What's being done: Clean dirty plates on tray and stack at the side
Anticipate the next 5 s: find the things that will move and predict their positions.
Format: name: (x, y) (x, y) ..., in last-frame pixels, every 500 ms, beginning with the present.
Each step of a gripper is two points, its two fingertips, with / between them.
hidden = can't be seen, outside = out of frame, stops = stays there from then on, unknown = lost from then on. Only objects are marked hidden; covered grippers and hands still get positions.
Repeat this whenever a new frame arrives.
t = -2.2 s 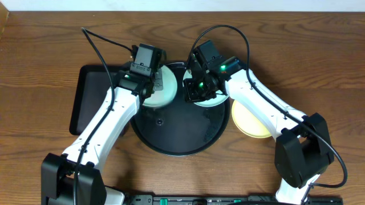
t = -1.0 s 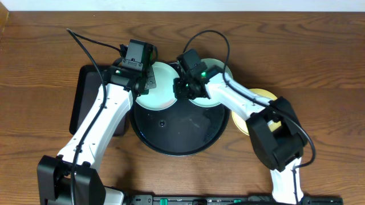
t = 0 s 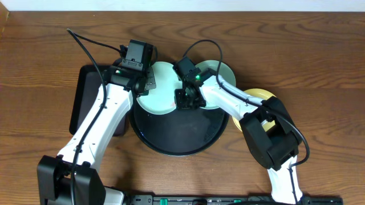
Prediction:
mint plate with faint pink smear: (159, 88) (156, 86) (156, 84) (155, 84) (155, 84) (155, 84) (154, 91) (161, 108) (163, 110) stops
green and yellow sponge: (143, 84) (143, 84) (143, 84) (143, 84) (143, 84) (143, 84) (143, 85) (149, 95) (157, 103) stops
robot's left gripper: (138, 79)/(139, 78) (138, 79)/(139, 78) (138, 79)/(139, 78) (138, 79)/(139, 78) (138, 79)/(139, 78) (138, 79)/(139, 78) (138, 79)/(139, 79) (144, 89)/(146, 89) (154, 104)/(155, 104) (156, 93)/(158, 93) (159, 103)/(160, 103)
robot's right gripper: (182, 107)/(184, 107) (177, 101)/(181, 101) (177, 99)/(182, 99) (173, 89)/(180, 89) (176, 89)/(178, 89) (177, 90)/(178, 90) (177, 94)/(177, 94) (188, 108)/(188, 108) stops

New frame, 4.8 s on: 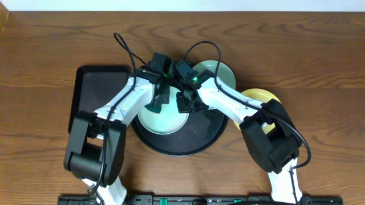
mint plate with faint pink smear: (163, 110) (164, 112) (164, 112) (167, 109) (170, 107) (179, 104) (188, 102) (190, 105) (201, 105) (249, 95) (276, 98)
green and yellow sponge: (156, 100) (161, 104) (156, 104) (150, 94) (143, 85) (141, 81) stops
robot's left gripper: (155, 97)/(156, 97) (163, 103)/(165, 103) (155, 103)/(156, 103) (163, 97)/(165, 98) (138, 74)/(139, 74) stops
robot's right gripper: (188, 108)/(188, 108) (189, 108)/(189, 108) (189, 108)/(189, 108) (189, 108)/(189, 108) (190, 107)/(190, 107) (207, 91)/(207, 91) (200, 89)/(200, 89) (200, 88)/(200, 88) (209, 96)/(209, 96) (270, 82)/(270, 82) (308, 105)/(308, 105)

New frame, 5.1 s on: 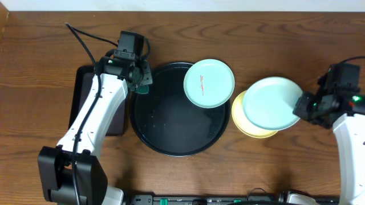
mint plate with faint pink smear: (273, 103) (261, 114) (257, 112) stops
mint plate with red streak: (209, 83) (209, 83) (209, 83) (209, 83) (209, 83) (208, 84) (199, 90) (183, 101) stops
green and yellow sponge: (141, 81) (141, 81) (141, 81) (141, 83) (141, 88) (141, 89) (142, 89) (149, 91) (162, 95) (169, 97) (170, 95)
robot's left gripper: (138, 76)/(140, 76) (138, 76)/(139, 76) (138, 76)/(139, 76) (138, 77)/(140, 77) (140, 85)/(142, 85) (140, 86)/(141, 85) (140, 86)/(141, 85) (149, 86)/(151, 86) (163, 93)/(164, 93) (168, 101)/(169, 101) (177, 97)/(179, 96)
robot's right gripper: (303, 109)/(303, 109) (287, 121)/(287, 122) (272, 119)/(282, 125) (267, 74)/(280, 77) (241, 63)/(252, 63) (230, 77)/(233, 77) (222, 84)/(222, 84) (204, 93)/(204, 93) stops

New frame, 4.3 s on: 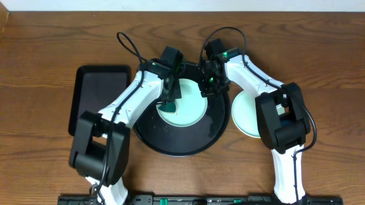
green and yellow sponge: (169, 98) (169, 96) (170, 94) (173, 93) (175, 95) (179, 96) (181, 95) (181, 95) (180, 96) (176, 101) (177, 105)
robot's left gripper: (167, 98)/(168, 97) (173, 101)/(174, 101) (175, 89)/(176, 89) (174, 96)/(175, 96) (169, 88)/(171, 88) (183, 102)/(184, 102) (173, 86)/(175, 87) (177, 99)/(178, 99) (172, 87)/(173, 87) (175, 100)/(177, 100) (175, 106)/(176, 106)

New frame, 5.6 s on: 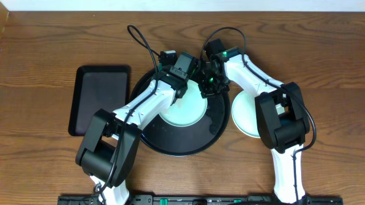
mint plate with red streak: (182, 102) (186, 98) (189, 95) hidden hidden (222, 51) (220, 62) (231, 84) (256, 93) (259, 109) (259, 111)
green and yellow sponge: (168, 73) (153, 78) (144, 81) (144, 81) (144, 81) (144, 81) (144, 82) (144, 82) (143, 83) (134, 86) (111, 85)
robot's left gripper: (166, 78)/(167, 78) (139, 69)/(141, 69) (142, 78)/(143, 77) (142, 78)/(143, 77) (142, 78)/(143, 77) (142, 78)/(143, 77) (142, 78)/(143, 77) (142, 79)/(143, 79) (142, 79)/(143, 79) (132, 82)/(133, 82) (102, 80)/(103, 80)
robot's right gripper: (203, 97)/(203, 97) (205, 97)/(205, 97) (219, 77)/(219, 77) (223, 68)/(223, 68) (227, 64)/(227, 64) (250, 59)/(250, 59) (252, 66)/(252, 66) (258, 77)/(258, 77) (289, 100)/(289, 100) (284, 116)/(286, 117) (263, 109)/(287, 118)

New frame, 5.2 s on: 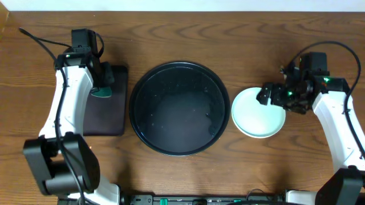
green and yellow sponge: (101, 84) (107, 96) stops
robot's left gripper: (99, 82)/(101, 82) (99, 97)/(113, 95) (80, 84)/(104, 77) stops
robot's right gripper: (258, 96)/(283, 103) (257, 91)/(283, 97) (270, 79)/(301, 84) (298, 80)/(338, 83) (295, 114)/(335, 119) (298, 130)/(339, 135) (282, 105)/(318, 104) (268, 114)/(301, 110) (265, 116)/(296, 112) stops

